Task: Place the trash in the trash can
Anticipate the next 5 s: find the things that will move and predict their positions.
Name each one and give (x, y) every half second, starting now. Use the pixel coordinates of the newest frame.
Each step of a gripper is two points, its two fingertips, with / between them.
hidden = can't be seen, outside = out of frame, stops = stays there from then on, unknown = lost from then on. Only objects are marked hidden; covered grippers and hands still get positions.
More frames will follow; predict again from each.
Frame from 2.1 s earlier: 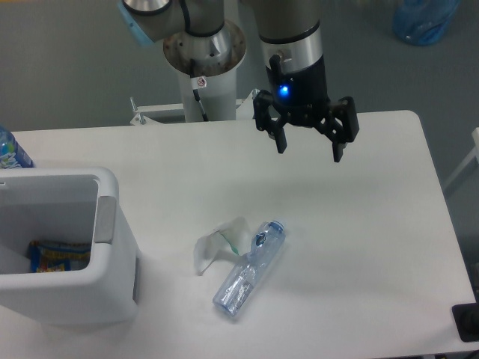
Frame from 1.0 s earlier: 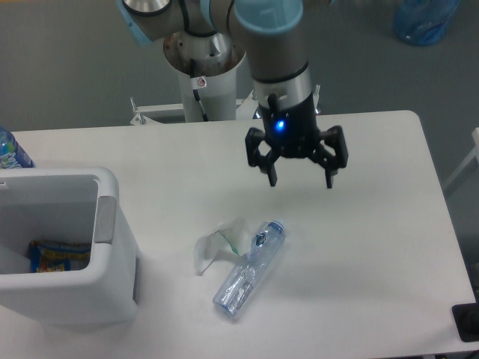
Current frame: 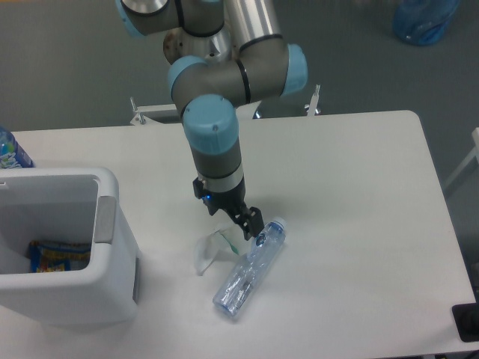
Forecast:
white plastic wrapper: (222, 245) (221, 246) (221, 253) (228, 261) (235, 257) (201, 246) (112, 221) (63, 226) (59, 250) (57, 256) (57, 256)
gripper: (248, 235)/(216, 212) (238, 240)/(215, 222) (225, 231)/(225, 231) (222, 234)/(222, 234) (228, 224)/(228, 224) (208, 209)/(208, 209) (109, 179)/(109, 179) (37, 176)/(37, 176) (60, 188)/(5, 164) (100, 190)/(36, 167) (238, 221)/(179, 211)

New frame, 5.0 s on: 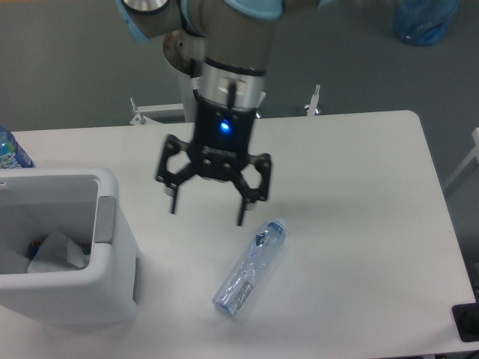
gripper: (238, 221)/(179, 211) (285, 254)/(233, 245) (291, 278)/(249, 257) (260, 290)/(224, 266) (249, 295)/(213, 273) (248, 299)/(212, 277) (248, 301)/(212, 279) (249, 302)/(213, 281) (249, 303)/(213, 282) (250, 307)/(214, 286) (251, 311)/(215, 289)

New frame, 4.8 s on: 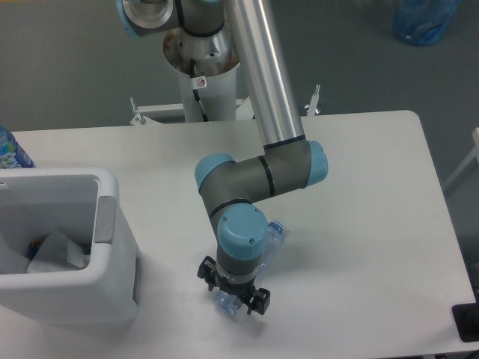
clear plastic bottle: (250, 269) (250, 269) (250, 269) (251, 268) (252, 267) (257, 261) (263, 254) (238, 237) (197, 217) (157, 196) (94, 169)
gripper: (251, 311)/(215, 289) (250, 310)/(216, 289) (246, 308)/(220, 292) (244, 307)/(222, 294) (245, 306)/(223, 292) (252, 302)/(229, 289) (262, 294)/(236, 281) (267, 285)/(233, 274) (239, 258)/(201, 246) (167, 223)/(127, 207) (87, 184)/(47, 165)

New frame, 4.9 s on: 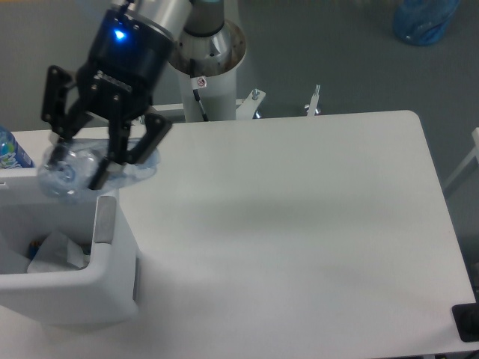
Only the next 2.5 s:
clear plastic bottle: (98, 168) (65, 177) (43, 187) (31, 199) (34, 226) (43, 256)
gripper: (94, 186)/(55, 166) (43, 190)/(5, 168) (9, 211)/outside outside outside (23, 252)/outside

